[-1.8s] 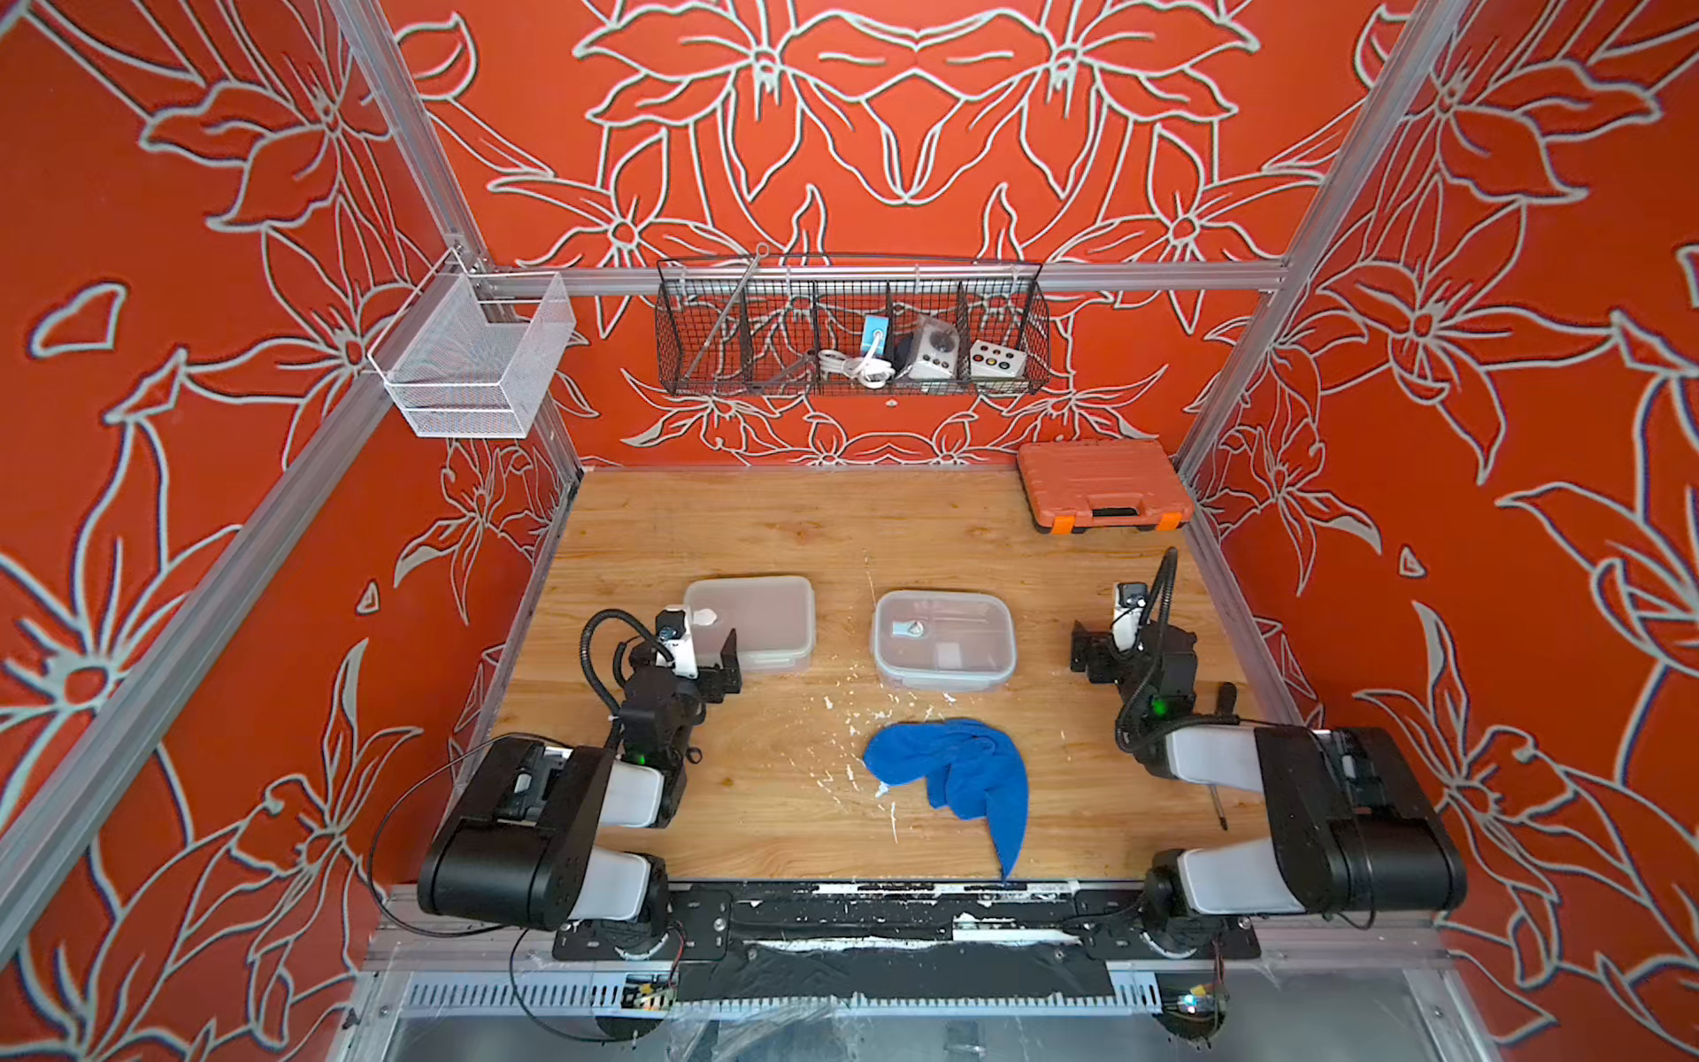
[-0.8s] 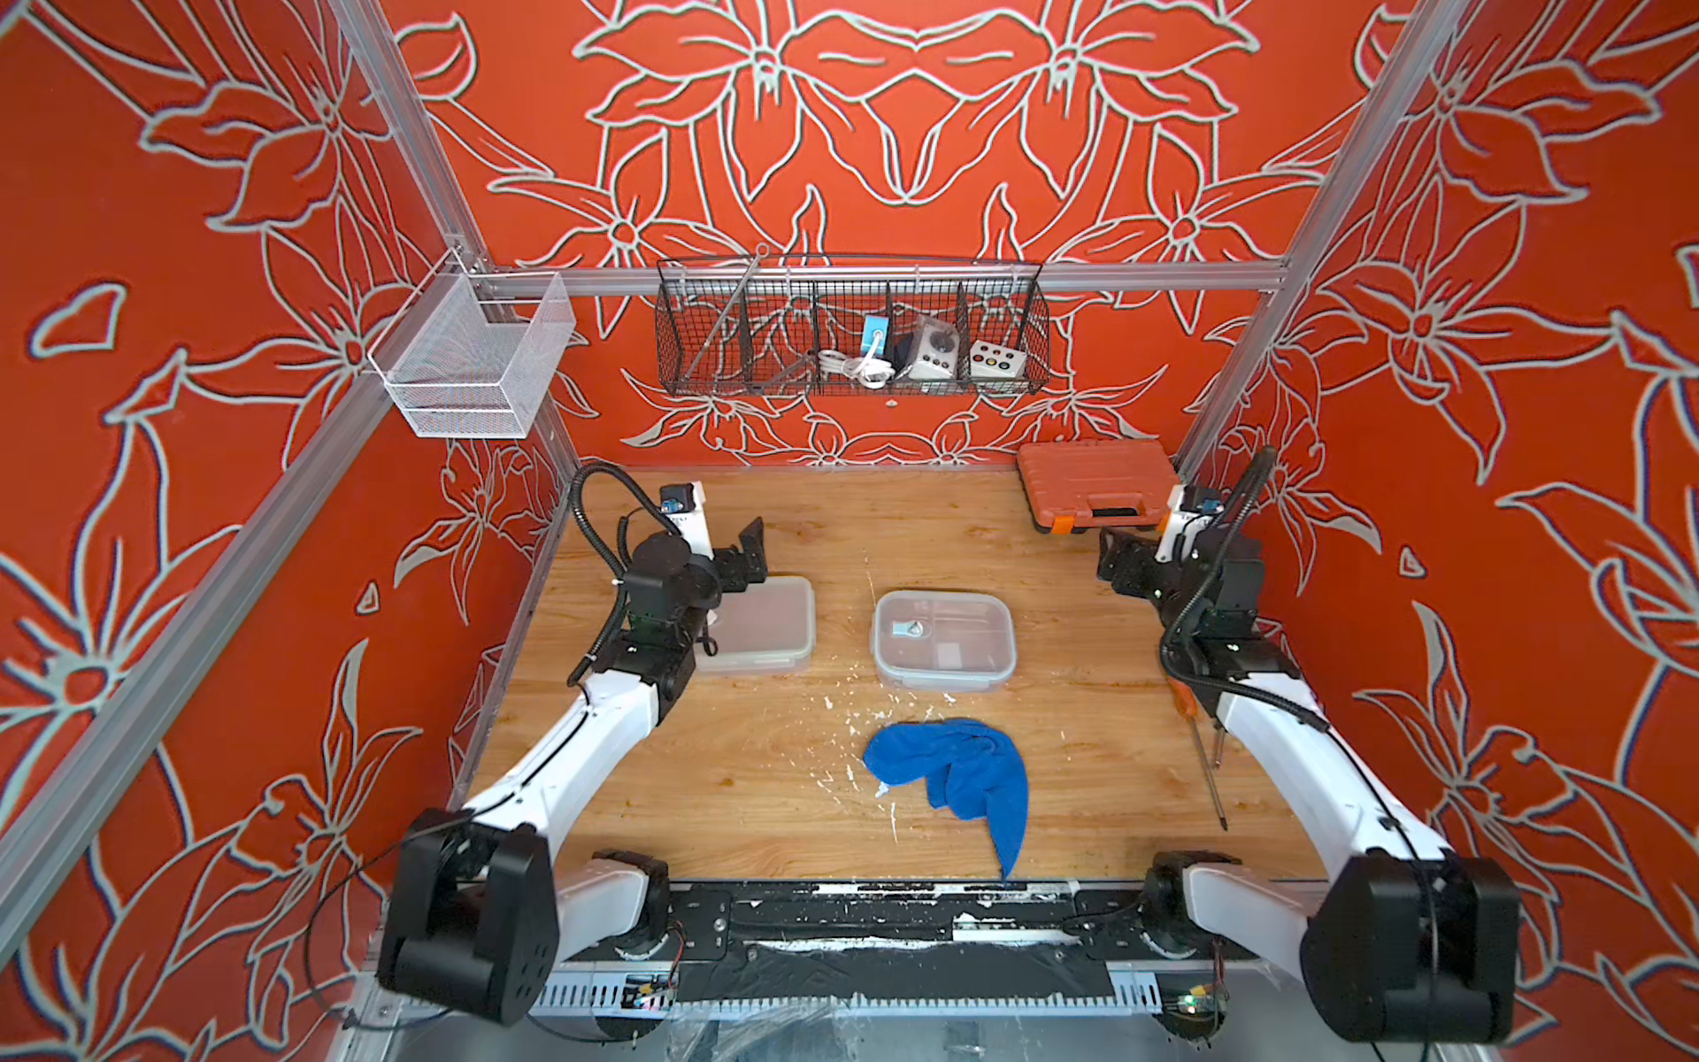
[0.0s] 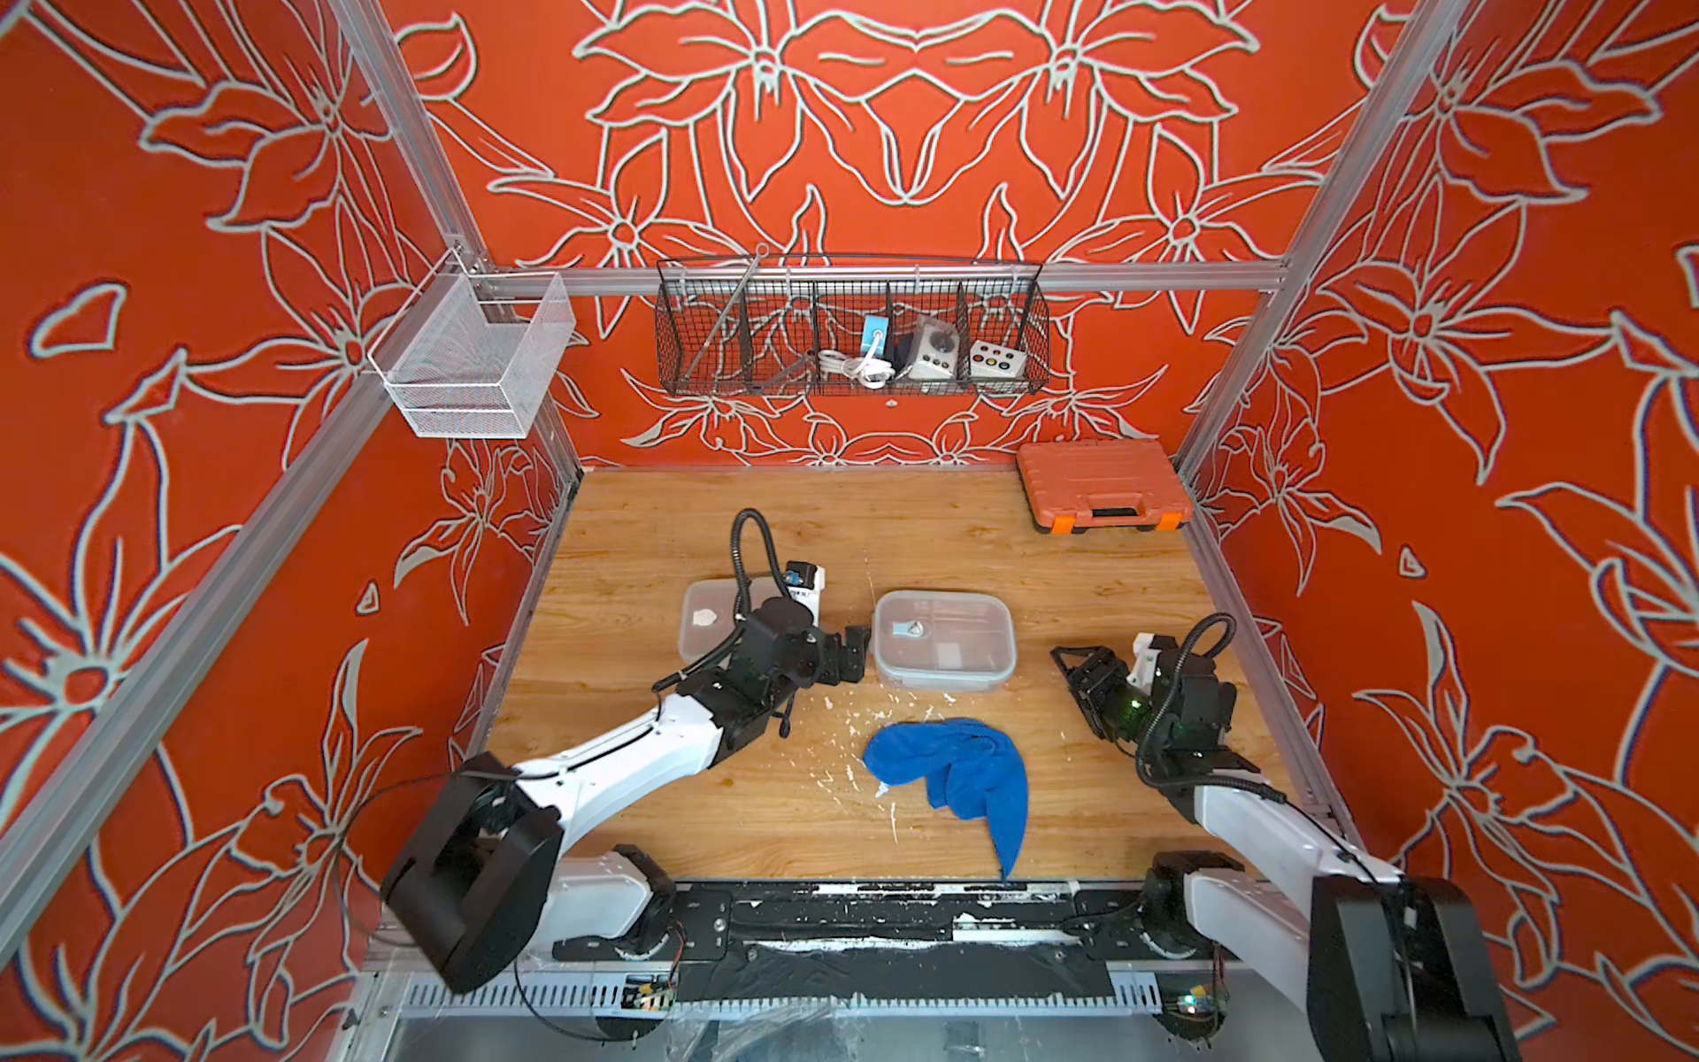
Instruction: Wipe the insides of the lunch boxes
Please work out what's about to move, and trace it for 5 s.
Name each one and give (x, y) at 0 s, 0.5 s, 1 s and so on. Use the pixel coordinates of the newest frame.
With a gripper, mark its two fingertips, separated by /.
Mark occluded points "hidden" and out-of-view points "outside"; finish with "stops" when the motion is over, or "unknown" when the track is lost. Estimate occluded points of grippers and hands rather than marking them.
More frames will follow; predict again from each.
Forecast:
clear plastic lunch box: (942, 643) (942, 643) (942, 643) (938, 643) (933, 638) (927, 634) (923, 632) (921, 632) (922, 632) (932, 632) (977, 637)
clear plastic lid with sticker: (942, 632) (942, 632) (942, 632) (938, 632) (933, 628) (927, 624) (923, 624) (921, 624) (922, 624) (932, 624) (977, 627)
left gripper: (868, 627)/(857, 637) (892, 638)/(877, 644) (916, 642)/(898, 652) (929, 652)/(913, 663) (933, 659)/(917, 668) (934, 661)/(918, 669) (910, 625)/(896, 637) (880, 580)/(868, 594) (895, 597)/(882, 598) (913, 603)/(900, 595) (958, 597)/(942, 589)
right gripper: (1051, 650)/(1094, 650) (1036, 648)/(1074, 655) (1016, 646)/(1053, 654) (1007, 635)/(1045, 647) (1005, 628)/(1041, 641) (1002, 627)/(1037, 640) (999, 623)/(1035, 635) (992, 605)/(1022, 608) (979, 600)/(1000, 594) (980, 603)/(1001, 597) (993, 597)/(1011, 592)

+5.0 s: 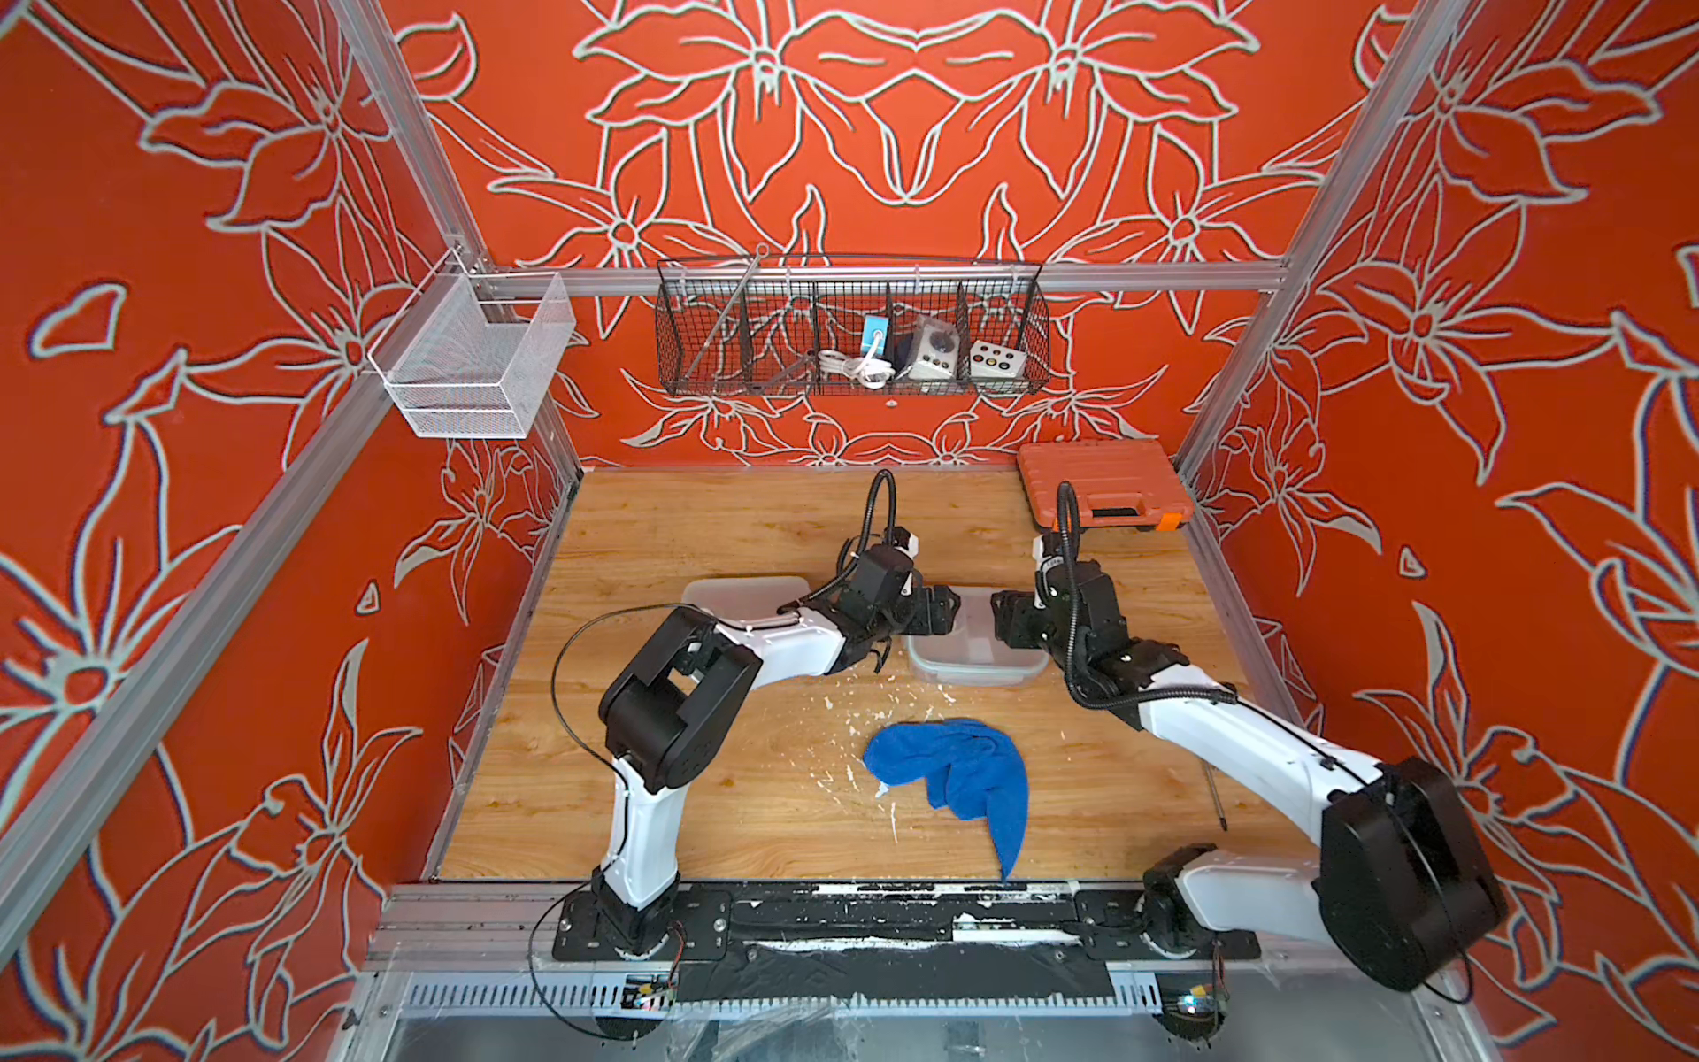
left gripper: (958, 597)/(942, 589) (909, 584)/(884, 584) (885, 612)/(851, 615) (893, 639)/(854, 640) (908, 638)/(868, 639) (922, 627)/(882, 631) (926, 611)/(888, 619) (925, 599)/(888, 612) (924, 592)/(887, 608) (924, 602)/(889, 612) (923, 610)/(892, 616)
right gripper: (993, 597)/(1011, 592) (991, 611)/(1010, 605) (982, 622)/(1002, 617) (974, 627)/(995, 621) (972, 627)/(993, 621) (972, 627)/(993, 621) (977, 630)/(997, 624) (981, 631)/(1001, 626) (982, 629)/(1001, 624) (984, 622)/(1001, 621) (984, 615)/(1000, 618)

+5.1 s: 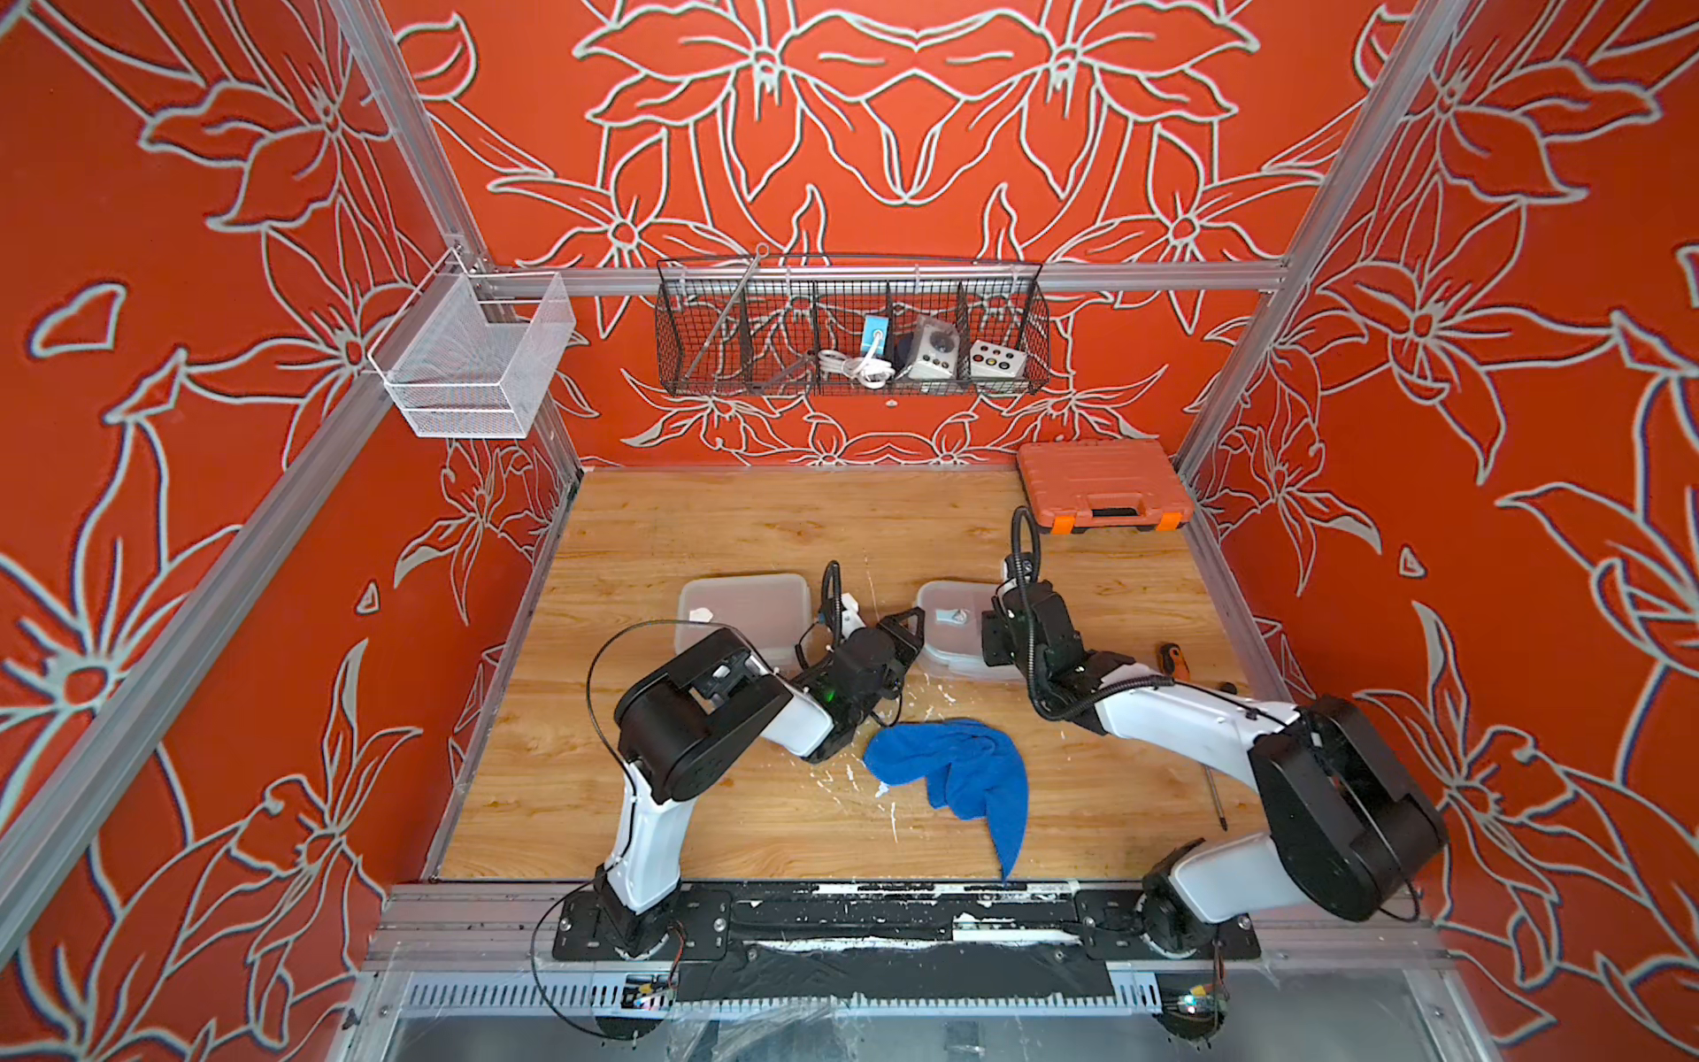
clear plastic lunch box: (985, 635) (987, 636) (988, 637) (988, 637) (980, 622) (960, 584) (941, 579) stops
clear plastic lid with sticker: (985, 624) (987, 626) (988, 627) (988, 627) (980, 612) (960, 576) (941, 569) stops
left gripper: (921, 608)/(892, 616) (918, 594)/(890, 602) (924, 571)/(897, 579) (950, 584)/(934, 582) (958, 603)/(947, 594) (938, 630)/(925, 620) (945, 592)/(926, 584) (928, 562)/(914, 554) (919, 574)/(904, 566) (929, 621)/(910, 611) (948, 542)/(931, 537)
right gripper: (982, 613)/(998, 616) (990, 626)/(1006, 626) (1005, 639)/(1020, 637) (1011, 661)/(1025, 649) (1003, 650)/(1016, 631) (974, 588)/(987, 570) (972, 582)/(987, 563) (979, 589)/(997, 570) (975, 587)/(996, 568) (974, 579)/(998, 560) (993, 584)/(1025, 573)

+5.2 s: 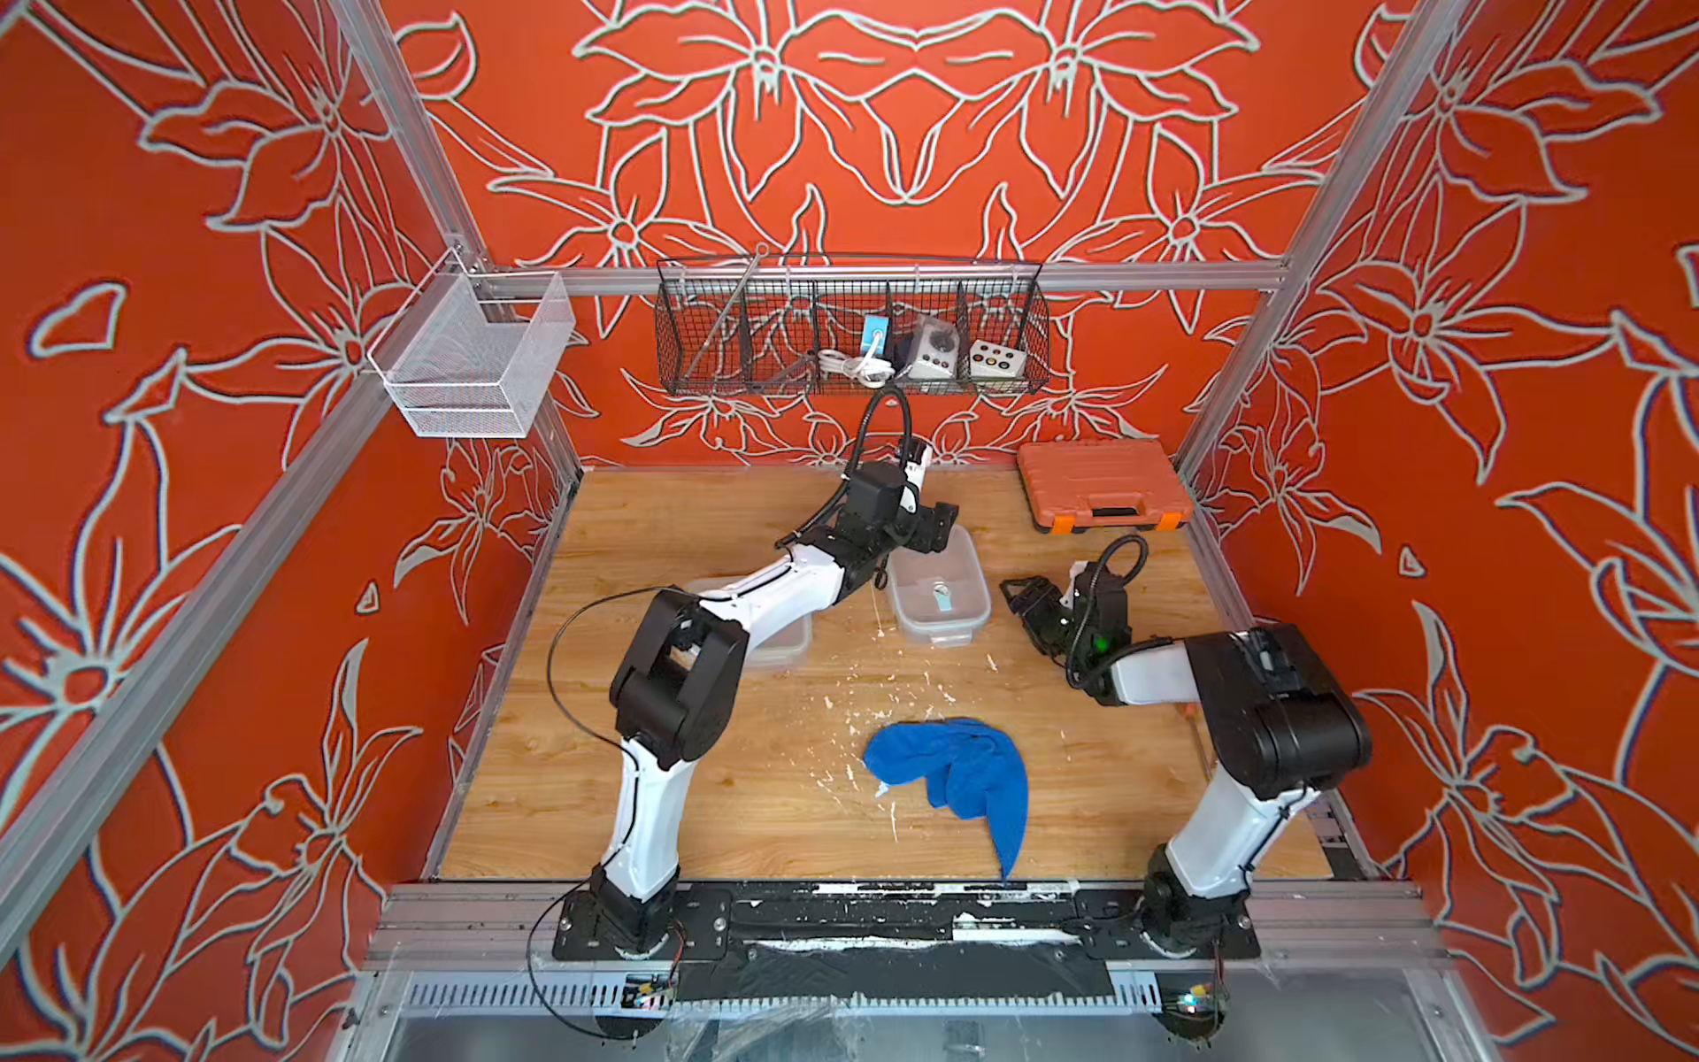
left gripper: (956, 510)/(940, 507) (953, 563)/(940, 562) (961, 579)/(948, 577) (964, 582)/(950, 579) (964, 585)/(950, 582) (964, 587)/(950, 584) (961, 595)/(948, 592) (962, 596)/(949, 594) (958, 598)/(943, 596) (923, 576)/(907, 575) (905, 568)/(889, 567)
right gripper: (1001, 587)/(1035, 579) (996, 576)/(1031, 583) (989, 575)/(1023, 586) (994, 572)/(1026, 588) (998, 588)/(1030, 601) (995, 581)/(1027, 595) (980, 568)/(1014, 579) (980, 576)/(1013, 586) (980, 581)/(1011, 590) (978, 577)/(992, 592) (972, 583)/(975, 601)

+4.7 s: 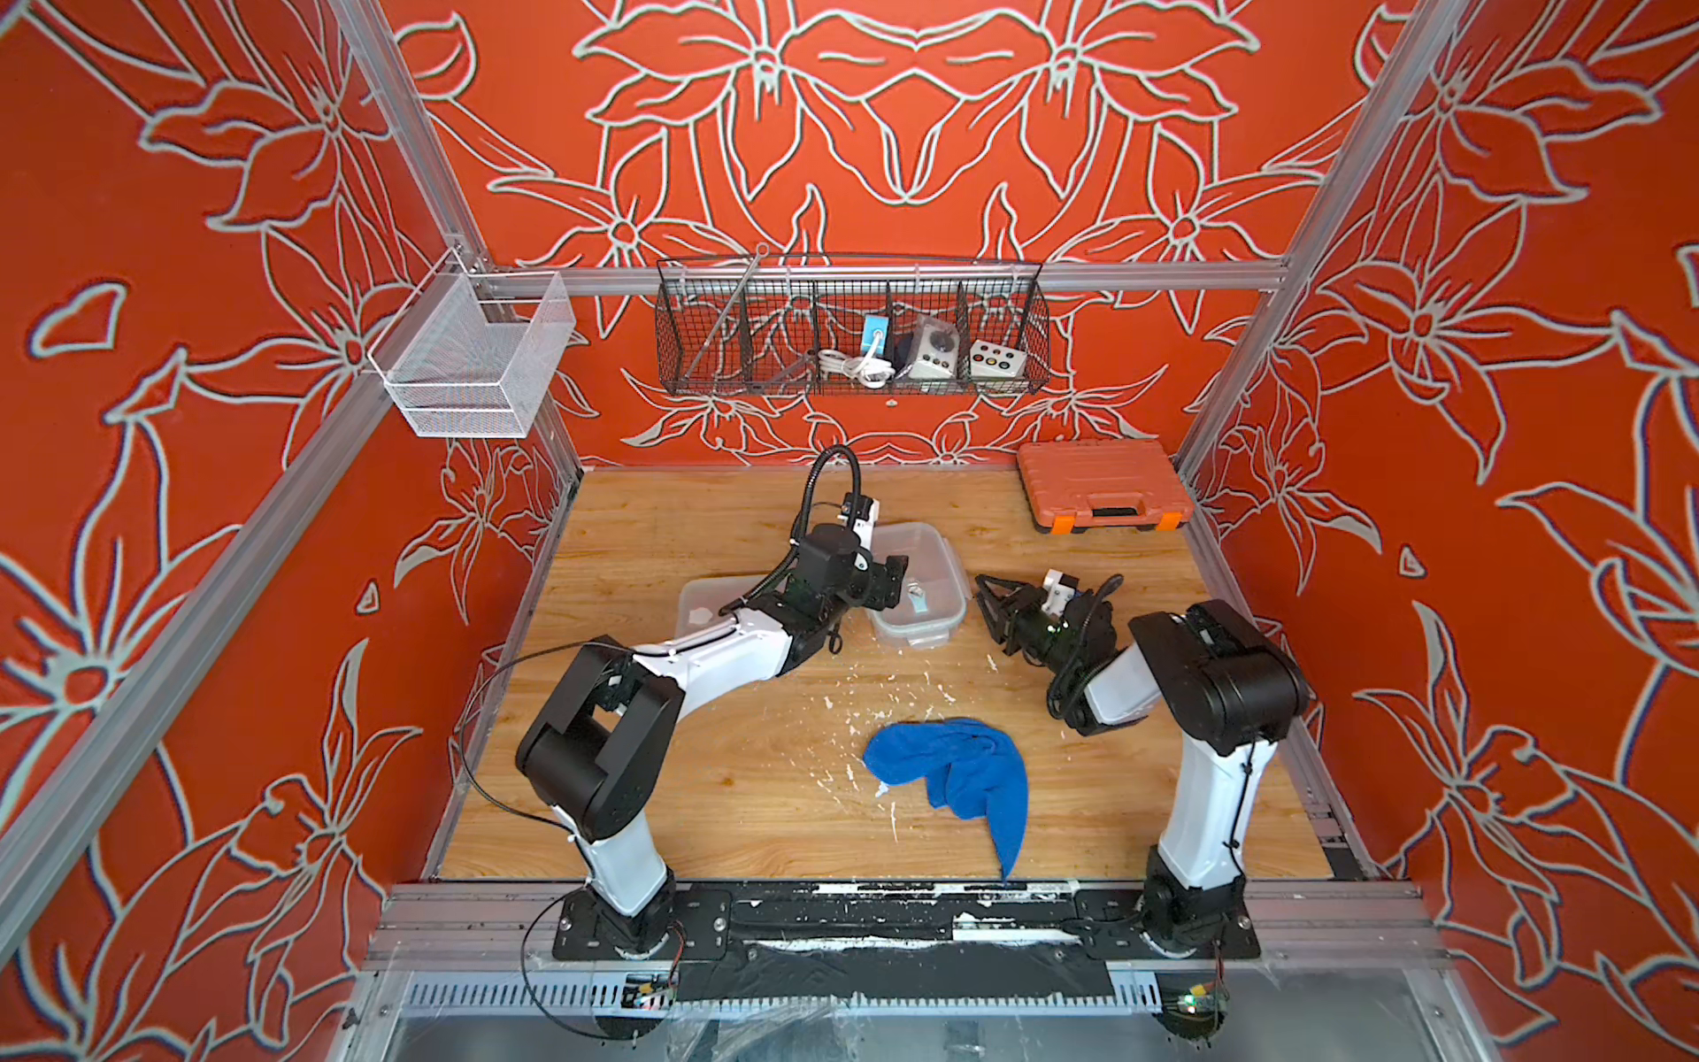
clear plastic lunch box: (916, 587) (916, 587) (916, 585) (929, 586) (961, 590) (977, 591) stops
clear plastic lid with sticker: (916, 576) (916, 576) (912, 572) (917, 568) (921, 569) (996, 593) (1122, 630) (1148, 654) (1137, 664) stops
left gripper: (908, 560)/(892, 560) (903, 573)/(887, 571) (903, 577)/(887, 575) (888, 556)/(871, 555) (863, 535)/(846, 537) (860, 539)/(842, 539) (873, 552)/(850, 548) (875, 559)/(852, 554) (873, 563)/(852, 558) stops
right gripper: (977, 576)/(980, 595) (969, 587)/(972, 605) (963, 572)/(970, 584) (966, 551)/(972, 560) (955, 538)/(960, 546) (995, 558)/(1002, 566) (1077, 593)/(1087, 601) (1083, 630)/(1093, 638) (1071, 646)/(1083, 654) (1034, 676)/(1052, 670) (994, 736)/(1011, 719)

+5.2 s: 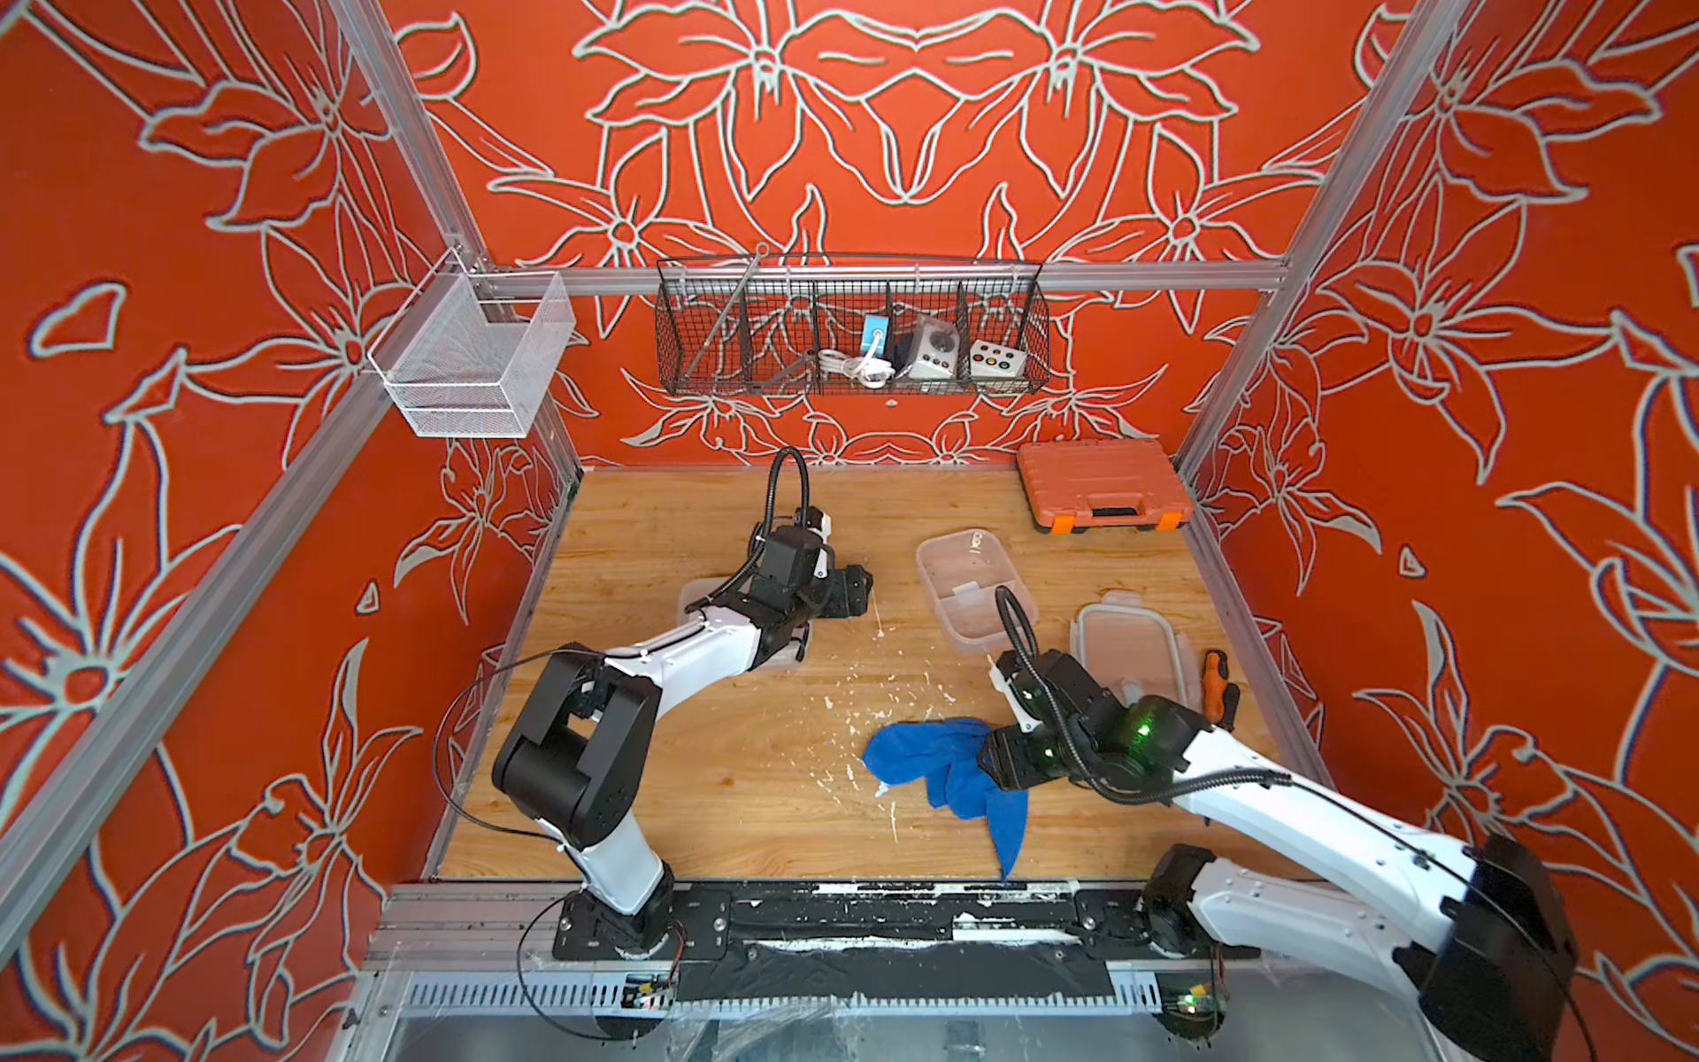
clear plastic lunch box: (977, 589) (977, 589) (977, 589) (977, 589) (977, 589) (977, 589) (976, 590) (962, 602) (948, 617) (934, 647) (923, 655)
blue cloth: (958, 775) (958, 775) (967, 775) (985, 676) (1041, 616) (1055, 615) (1058, 646) (1042, 624) (1023, 613) (991, 649) (979, 662)
left gripper: (873, 573)/(855, 566) (871, 576)/(853, 568) (868, 576)/(852, 568) (899, 545)/(884, 538) (939, 560)/(926, 557) (940, 553)/(928, 554) (954, 532)/(936, 553) (934, 549)/(917, 569) (914, 572)/(899, 590) (891, 615)/(880, 632) (880, 626)/(870, 642)
right gripper: (980, 762)/(995, 743) (953, 762)/(965, 737) (955, 755)/(961, 742) (1001, 670)/(1009, 662) (1047, 608)/(1055, 600) (1064, 603)/(1072, 595) (1072, 630)/(1080, 622) (1060, 605)/(1068, 597) (1040, 591)/(1047, 583) (981, 623)/(989, 615) (935, 648)/(943, 640)

